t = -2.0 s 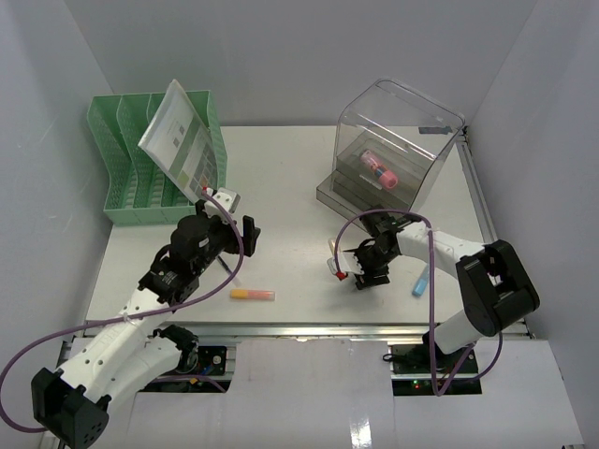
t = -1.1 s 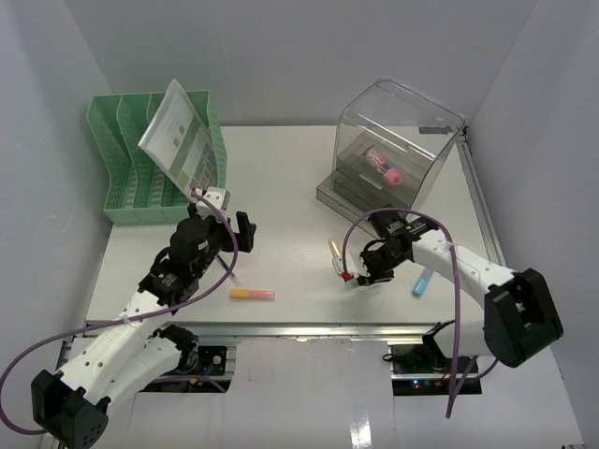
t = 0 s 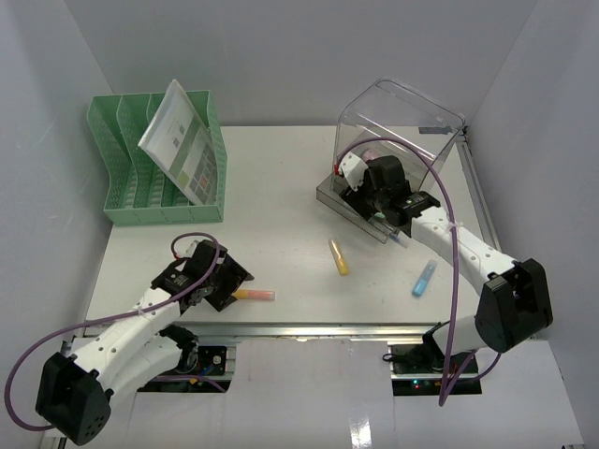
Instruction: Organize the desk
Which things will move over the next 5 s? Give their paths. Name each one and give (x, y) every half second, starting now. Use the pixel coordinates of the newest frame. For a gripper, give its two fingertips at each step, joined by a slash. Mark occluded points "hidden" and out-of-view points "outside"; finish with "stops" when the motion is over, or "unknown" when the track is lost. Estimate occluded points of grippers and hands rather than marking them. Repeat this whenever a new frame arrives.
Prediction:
orange highlighter: (252, 294) (252, 294) (256, 291) (254, 295) (277, 264) (326, 197) (344, 191) (338, 202) stops
blue highlighter: (424, 278) (424, 278) (424, 278) (424, 278) (424, 278) (424, 278) (424, 278) hidden (424, 278) (424, 278) (412, 271)
robot's left gripper: (235, 298)/(251, 277) (238, 303)/(253, 284) (246, 297)/(259, 282) (248, 298)/(256, 291) (259, 283)/(266, 278) (321, 200)/(327, 196) (344, 188)/(353, 178) (338, 179)/(356, 169) (272, 209)/(295, 223) (256, 209)/(281, 224) (252, 209)/(278, 224)
robot's right gripper: (358, 203)/(373, 185) (354, 240)/(363, 214) (362, 250)/(369, 226) (362, 250)/(369, 225) (363, 251)/(370, 227) (374, 246)/(385, 222) (382, 242)/(394, 220) (390, 286)/(390, 253) (433, 302)/(420, 272) (431, 292)/(419, 267) (416, 281)/(412, 274)

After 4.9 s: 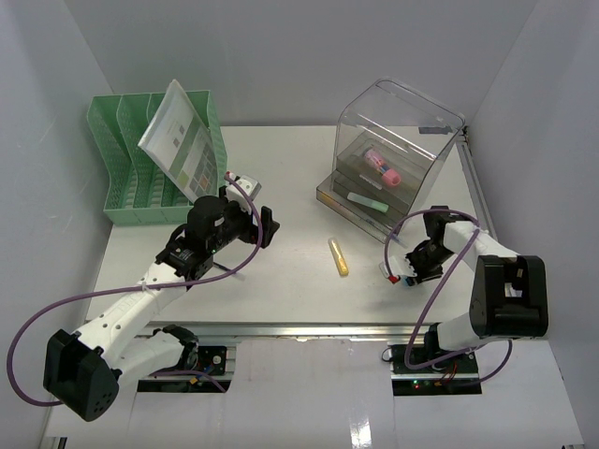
blue highlighter: (418, 273) (392, 257) (371, 226) (361, 211) (361, 211) (361, 211) (361, 211) (361, 211) hidden hidden hidden
yellow highlighter: (338, 257) (338, 257) (338, 257) (338, 257) (336, 257) (338, 242) (345, 210) (351, 184) hidden hidden hidden
upper clear drawer: (361, 203) (361, 203) (361, 203) (361, 203) (361, 203) (361, 203) (361, 203) (361, 203) (362, 202) (363, 201) (374, 186)
robot's left gripper: (252, 209)/(278, 224) (264, 215)/(287, 232) (291, 246)/(309, 250) (316, 261)/(341, 256) (329, 263)/(349, 260) (325, 263)/(332, 262) (329, 213)/(336, 209) (350, 192)/(358, 184) (345, 198)/(364, 189) (273, 223)/(295, 232) (278, 258)/(296, 261)
robot's right gripper: (417, 282)/(413, 274) (359, 249)/(358, 240) (355, 197)/(364, 186) (353, 213)/(368, 190) (389, 228)/(405, 211) (389, 227)/(404, 207) (389, 229)/(403, 208) (390, 230)/(404, 209) (383, 241)/(390, 223) (342, 241)/(343, 237) (357, 212)/(367, 199)

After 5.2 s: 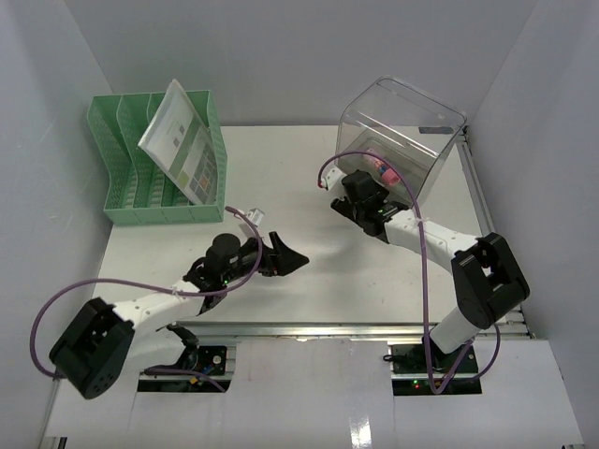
blue pen: hidden hidden hidden hidden (388, 233) (388, 233) (388, 233) (388, 233) (388, 233) (385, 236) (372, 249)
lower clear drawer: (378, 187) (378, 187) (378, 187) (378, 187) (378, 187) (378, 187) (378, 187) (378, 187) (377, 188) (372, 196) (362, 210)
robot's left gripper: (292, 258)/(308, 259) (320, 244)/(332, 240) (319, 242)/(331, 237) (327, 232)/(339, 226) (355, 216)/(361, 210) (363, 208)/(366, 204) (362, 208)/(365, 205) (364, 207)/(368, 201) (368, 202)/(369, 201) (356, 213)/(356, 213) (337, 226)/(346, 216)
robot's right gripper: (360, 207)/(376, 189) (352, 211)/(364, 191) (358, 220)/(361, 214) (356, 223)/(366, 204) (390, 221)/(402, 205) (394, 223)/(405, 208) (394, 223)/(404, 208) (394, 223)/(404, 208) (394, 223)/(404, 208) (393, 226)/(404, 211) (388, 248)/(398, 228)

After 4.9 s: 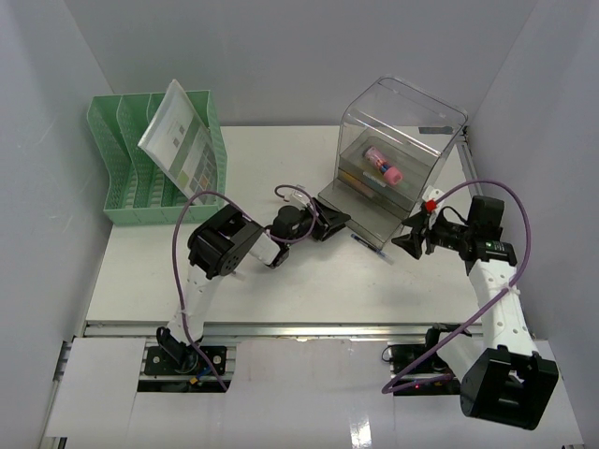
blue pen: (372, 249) (372, 249) (372, 249) (372, 249) (358, 258) (357, 213) hidden (362, 216) stops
dark purple pen: (224, 268) hidden (224, 268) hidden (224, 268) (224, 268) (224, 268) (226, 265) (254, 262) (326, 213) (350, 193)
robot's left gripper: (344, 224)/(349, 216) (309, 211)/(326, 208) (239, 232)/(262, 231) (226, 271)/(247, 260) (213, 291)/(230, 273) (213, 295)/(234, 276) (211, 284)/(234, 266) (225, 267)/(226, 266) (254, 269)/(255, 268) (331, 216)/(332, 215) (349, 197)/(354, 189)
robot's right gripper: (391, 239)/(401, 222) (377, 275)/(387, 249) (382, 279)/(395, 260) (379, 265)/(385, 257) (374, 269)/(375, 267) (372, 220)/(374, 217) (364, 227)/(374, 213) (369, 231)/(378, 216) (374, 227)/(384, 211) (389, 226)/(400, 212) (393, 226)/(406, 211)

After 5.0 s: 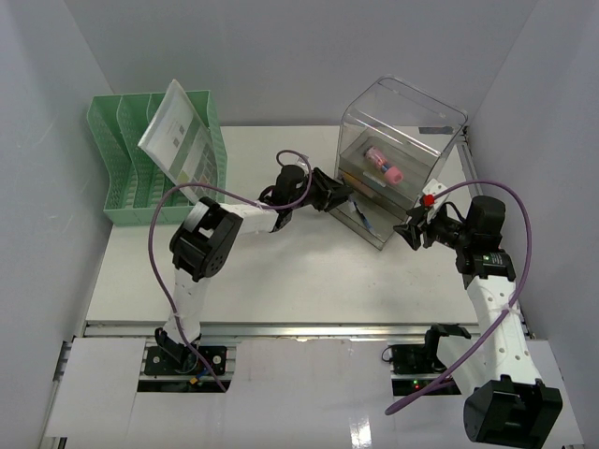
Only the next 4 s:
lower clear drawer: (362, 210) (362, 210) (362, 209) (364, 207) (378, 188) stops
robot's left gripper: (349, 198)/(353, 191) (347, 205)/(359, 188) (288, 200)/(305, 204) (240, 226)/(266, 237) (234, 224)/(261, 235) (235, 224)/(261, 236) (240, 226)/(266, 240) stops
robot's right gripper: (393, 226)/(406, 211) (387, 236)/(397, 221) (355, 258)/(355, 258) (352, 234)/(356, 229) (370, 223)/(384, 208) (353, 236)/(368, 213) (375, 245)/(398, 225) (396, 233)/(425, 222) (398, 231)/(428, 220)

